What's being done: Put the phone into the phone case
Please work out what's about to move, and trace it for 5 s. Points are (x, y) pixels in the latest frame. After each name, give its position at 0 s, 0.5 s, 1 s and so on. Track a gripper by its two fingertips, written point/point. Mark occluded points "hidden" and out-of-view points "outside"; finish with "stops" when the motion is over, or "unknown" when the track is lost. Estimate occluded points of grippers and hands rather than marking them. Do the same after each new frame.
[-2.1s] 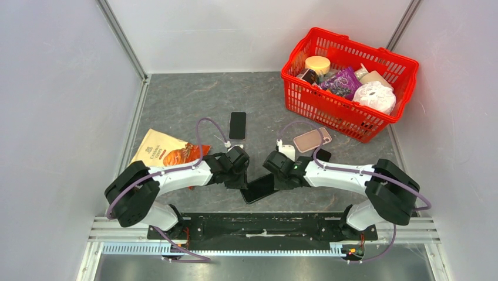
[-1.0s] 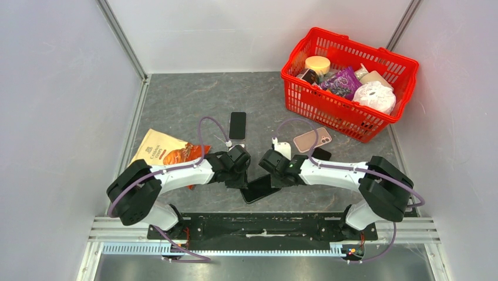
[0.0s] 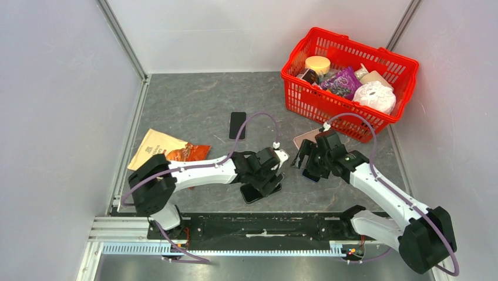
black phone in dark case: (261, 188) (257, 180) (254, 173) (246, 160) (229, 139) (219, 125) stops
pink phone case: (312, 140) (312, 140) (312, 140) (312, 140) (312, 140) (312, 140) (312, 140) (312, 140) (312, 140) (313, 139) (291, 145)
robot's left gripper: (256, 176)/(269, 191) (257, 179)/(269, 195) (260, 180)/(269, 191) (235, 139)/(250, 144) (215, 113)/(230, 113) (211, 121)/(228, 121) (214, 117)/(231, 116) (260, 122)/(272, 125) (290, 133)/(299, 137) (299, 138)/(301, 139) (278, 147)/(278, 147)
robot's right gripper: (292, 165)/(309, 172) (294, 167)/(311, 175) (297, 168)/(314, 175) (297, 169)/(315, 177) (297, 170)/(315, 177) (299, 169)/(317, 176) (306, 167)/(325, 176) (313, 156)/(330, 168) (319, 156)/(336, 169) (320, 159)/(337, 172) (316, 157)/(333, 169)

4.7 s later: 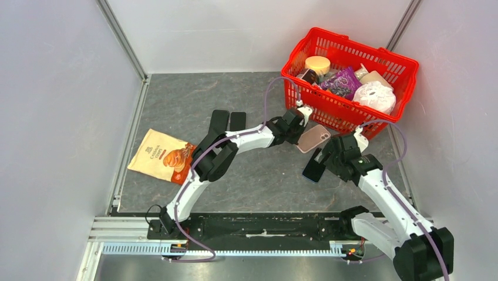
pink phone case: (313, 138) (280, 149) (261, 161) (260, 167) stops
blue-edged black phone: (317, 165) (317, 165) (317, 165) (316, 164) (312, 165) (298, 169) (279, 167) (266, 168) stops
robot's left gripper: (298, 138)/(298, 138) (267, 153)/(267, 153) (248, 170)/(248, 170) (249, 176)/(249, 176) (247, 179)/(250, 179) (241, 174)/(250, 173) (239, 168)/(245, 167) (237, 171)/(243, 170) (240, 171)/(245, 171) (243, 169)/(246, 169) (248, 166)/(249, 166)
robot's right gripper: (319, 159)/(336, 171) (315, 158)/(332, 169) (310, 160)/(327, 171) (309, 158)/(325, 167) (308, 160)/(323, 167) (292, 165)/(307, 170) (269, 160)/(284, 163) (258, 167)/(274, 168) (255, 164)/(274, 166) (266, 169)/(279, 171) (267, 170)/(273, 171)

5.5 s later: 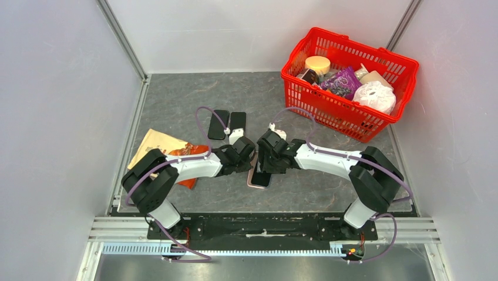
pink phone case: (258, 170) (258, 170) (258, 169) (259, 170) (259, 170) (260, 170) (264, 169) (266, 180) stops
blue-edged black phone: (263, 169) (263, 169) (260, 169) (259, 170) (259, 170) (260, 170) (264, 169) (266, 180) stops
robot's left gripper: (248, 166)/(248, 166) (248, 166)/(248, 166) (249, 166)/(249, 166) (249, 166)/(249, 166) (250, 166)/(250, 166) (250, 165)/(250, 165) (260, 152)/(260, 152) (281, 168)/(283, 169) (265, 166)/(268, 166) (263, 189)/(263, 189) (267, 187)/(267, 187)
robot's right gripper: (259, 169)/(272, 170) (263, 168)/(276, 170) (260, 170)/(268, 170) (258, 171)/(270, 171) (263, 179)/(270, 179) (264, 182)/(267, 182) (272, 167)/(287, 169) (291, 165)/(305, 169) (277, 175)/(290, 176) (277, 183)/(288, 184) (278, 184)/(286, 184)

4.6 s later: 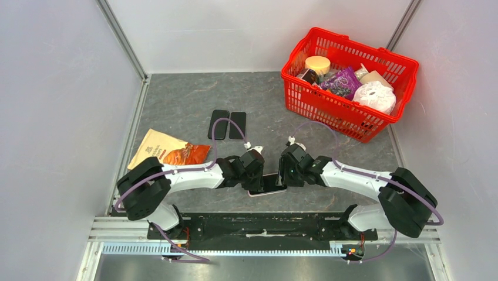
robot's left gripper: (263, 189)/(263, 189) (268, 186)/(268, 186) (268, 184)/(268, 184) (248, 182)/(250, 182) (245, 187)/(249, 187) stops

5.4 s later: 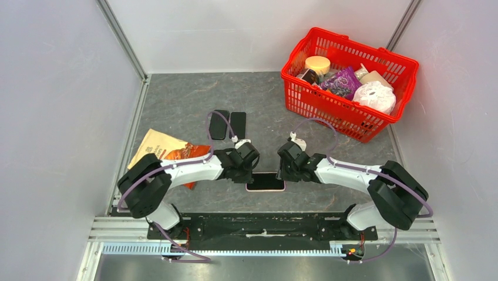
robot's left gripper: (247, 181)/(251, 181) (256, 160)/(260, 160) (246, 163)/(257, 163) (241, 168)/(253, 166) (237, 169)/(251, 164) (237, 183)/(250, 181) (248, 198)/(250, 198) (248, 186)/(249, 185) (248, 181)/(249, 181) (246, 181)/(249, 181) (246, 185)/(265, 184)
robot's right gripper: (277, 178)/(283, 179) (275, 186)/(285, 187) (275, 180)/(288, 180) (275, 178)/(278, 177) (265, 181)/(276, 180) (272, 180)/(286, 179) (279, 181)/(288, 181) (276, 190)/(283, 190) (274, 191)/(286, 190) (267, 189)/(277, 188) (280, 163)/(300, 167)

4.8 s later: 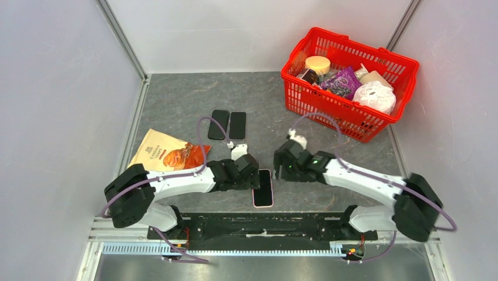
pink phone case: (262, 188) (262, 188) (262, 188) (254, 188) (254, 188) (255, 187) (260, 178) (267, 139) (263, 129) stops
blue-edged black phone: (262, 188) (262, 188) (262, 188) (254, 188) (254, 188) (255, 187) (260, 178) (267, 139) (263, 129) stops
robot's left gripper: (241, 184)/(258, 183) (252, 189)/(272, 190) (253, 192)/(273, 193) (247, 191)/(263, 192) (248, 191)/(263, 192) (248, 190)/(263, 192) (252, 182)/(267, 184) (261, 138)/(277, 139) (253, 131)/(268, 132) (252, 130)/(269, 132) (250, 122)/(268, 123)
robot's right gripper: (273, 176)/(290, 177) (285, 168)/(304, 172) (286, 170)/(306, 174) (272, 171)/(287, 175) (262, 173)/(272, 176) (260, 178)/(262, 178) (271, 168)/(290, 171) (294, 161)/(315, 166) (297, 165)/(317, 170) (295, 167)/(316, 172) (293, 168)/(314, 172)

